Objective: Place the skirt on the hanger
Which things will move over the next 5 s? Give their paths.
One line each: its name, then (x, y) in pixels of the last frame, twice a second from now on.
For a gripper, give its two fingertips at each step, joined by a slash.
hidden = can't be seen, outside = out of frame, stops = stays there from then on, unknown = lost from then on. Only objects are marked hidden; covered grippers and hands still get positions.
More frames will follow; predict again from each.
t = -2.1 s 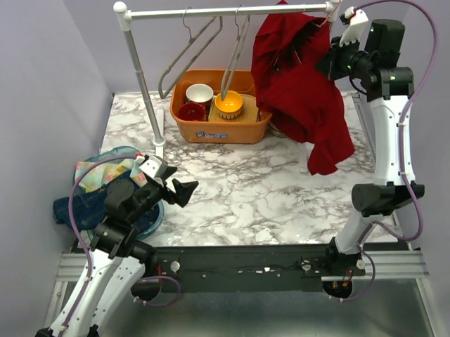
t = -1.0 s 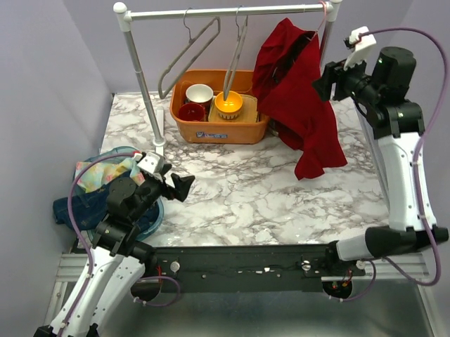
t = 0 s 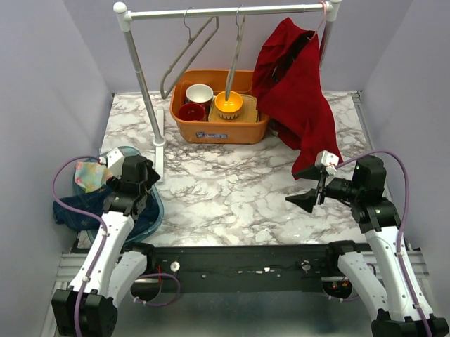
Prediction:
blue denim skirt: (103, 209) (103, 211) (104, 212) (108, 212) (112, 211) (118, 209) (120, 210) (120, 210) (133, 207) (160, 200) (186, 194)
robot's left gripper: (133, 186)/(150, 172) (130, 205)/(143, 190) (141, 211)/(142, 209) (128, 193)/(128, 193) (122, 186)/(122, 186) (128, 184)/(128, 184) (125, 194)/(141, 174) (134, 185)/(144, 175) (124, 152)/(124, 152) (159, 122)/(159, 122) (193, 149)/(193, 149)
robot's right gripper: (286, 197)/(293, 174) (286, 196)/(294, 174) (287, 195)/(295, 173) (287, 194)/(295, 172) (286, 193)/(295, 172) (286, 193)/(295, 172) (286, 193)/(295, 172) (286, 193)/(294, 172) (286, 193)/(295, 172) (291, 185)/(302, 163) (292, 189)/(301, 166)

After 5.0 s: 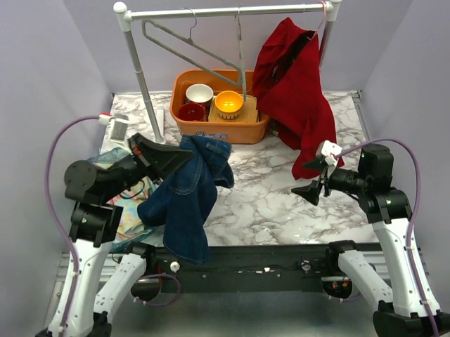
blue denim skirt: (188, 193) (210, 200) (231, 208) (247, 214) (243, 215) (243, 215) (243, 215) (248, 200) (257, 171) (251, 183) (242, 210)
robot's left gripper: (193, 149)/(193, 149) (269, 170)/(269, 170) (265, 165)/(265, 165) (210, 209)/(218, 211) (204, 191)/(222, 196) (203, 204)/(221, 210) (207, 207)/(213, 208) (207, 185)/(207, 185) (197, 137)/(197, 137) (206, 147)/(206, 147) (199, 172)/(199, 172)
robot's right gripper: (292, 189)/(301, 166) (292, 200)/(297, 174) (292, 195)/(298, 172) (292, 199)/(297, 179) (280, 189)/(285, 171) (270, 185)/(276, 169) (274, 181)/(279, 172) (286, 156)/(286, 156) (327, 124)/(327, 124) (346, 145)/(346, 145) (291, 157)/(291, 157)

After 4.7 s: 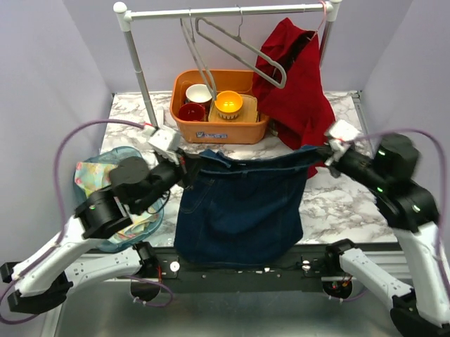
blue denim skirt: (242, 205) (242, 214) (243, 220) stops
grey hanger: (240, 51) (239, 51) (242, 51) (239, 52) (241, 53) (240, 53) (241, 46) (251, 45) (262, 85) (258, 160) (254, 198)
robot's left gripper: (206, 157)/(206, 157) (204, 175)/(204, 175) (206, 206)/(212, 206) (196, 183)/(210, 189) (178, 175)/(200, 184) (170, 171)/(193, 179) (170, 171)/(193, 179) (170, 171)/(193, 179) (174, 170)/(196, 181) (196, 168)/(210, 195) (234, 182)/(235, 209)
robot's right gripper: (313, 147)/(313, 147) (289, 167)/(289, 167) (292, 203)/(292, 200) (292, 189)/(296, 174) (281, 118)/(294, 100) (260, 78)/(276, 70) (264, 73)/(264, 73) (272, 69)/(272, 69) (291, 106)/(291, 106) (297, 181)/(297, 181) (289, 201)/(289, 201)

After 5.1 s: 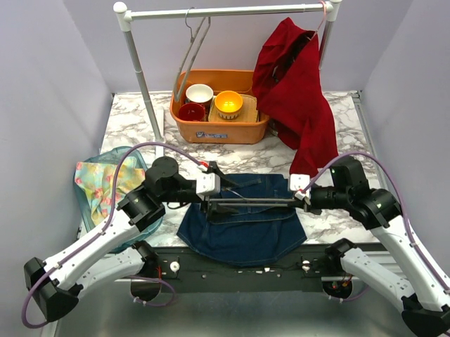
grey hanger: (253, 201) (249, 201) (248, 204) (248, 207) (252, 207) (260, 204) (261, 203) (256, 215) (248, 226) (242, 218) (241, 218)
robot's left gripper: (238, 184)/(239, 210) (242, 195)/(242, 195) (220, 181)/(226, 208) (221, 199)/(223, 213) (226, 211)/(226, 211) (234, 209)/(234, 209) (236, 211)/(236, 211) (221, 187)/(229, 205) (209, 199)/(217, 206) (214, 212)/(223, 213) (207, 217)/(219, 218)
robot's right gripper: (288, 202)/(288, 202) (287, 202)/(287, 202) (288, 204)/(288, 204) (289, 206)/(289, 206) (287, 212)/(286, 202) (272, 207)/(267, 192) (256, 208)/(255, 204) (252, 215)/(252, 215) (241, 220)/(241, 220) (237, 213)/(237, 213) (238, 213)/(238, 213)

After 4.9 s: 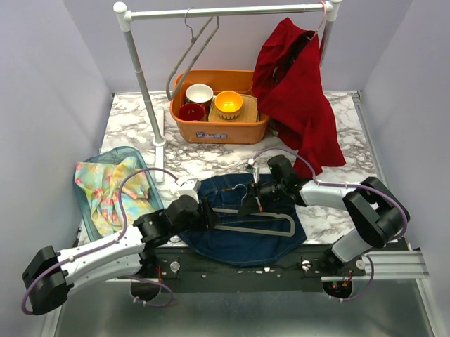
grey hanger: (241, 218) (241, 218) (241, 212) (245, 199) (248, 198) (250, 199) (250, 199) (250, 199) (250, 199) (250, 198) (254, 196)
robot's left gripper: (208, 217)/(219, 218) (207, 217)/(215, 218) (213, 208)/(213, 208) (210, 187)/(210, 187) (183, 187)/(183, 187) (170, 195)/(185, 192) (236, 207)/(253, 220) (250, 202)/(265, 214) (253, 202)/(253, 202) (253, 184)/(253, 184) (259, 193)/(259, 193)
robot's right gripper: (238, 213)/(238, 213) (239, 212)/(239, 212) (238, 207)/(238, 207) (243, 191)/(243, 191) (246, 191)/(246, 191) stops

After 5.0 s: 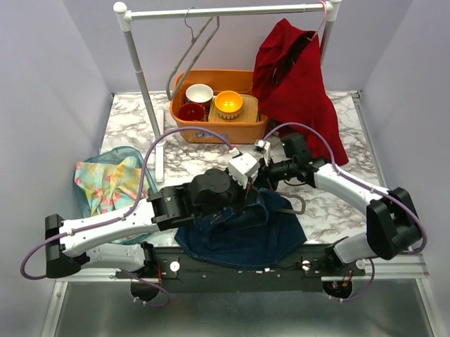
blue denim skirt: (240, 227) (245, 229) (256, 217) (267, 198) (274, 189) (277, 189) (283, 191) (288, 193) (287, 196) (290, 196) (293, 195)
grey hanger: (254, 196) (260, 194) (271, 188) (284, 179) (291, 174) (293, 174) (295, 176) stops
robot's left gripper: (260, 193)/(260, 193) (275, 220)/(275, 220) (263, 214)/(273, 239) (285, 206)/(298, 225) (313, 214)/(321, 222) (316, 209)/(316, 209) (335, 231)/(335, 231) (317, 235)/(319, 247) (227, 177)/(244, 191) (237, 183)/(250, 196) (252, 193)/(252, 193)
robot's right gripper: (249, 190)/(249, 190) (254, 189)/(254, 189) (271, 182)/(271, 182) (281, 169)/(281, 169) (286, 163)/(286, 163) (288, 162)/(288, 162) (290, 164)/(290, 164) (292, 164)/(292, 164) stops

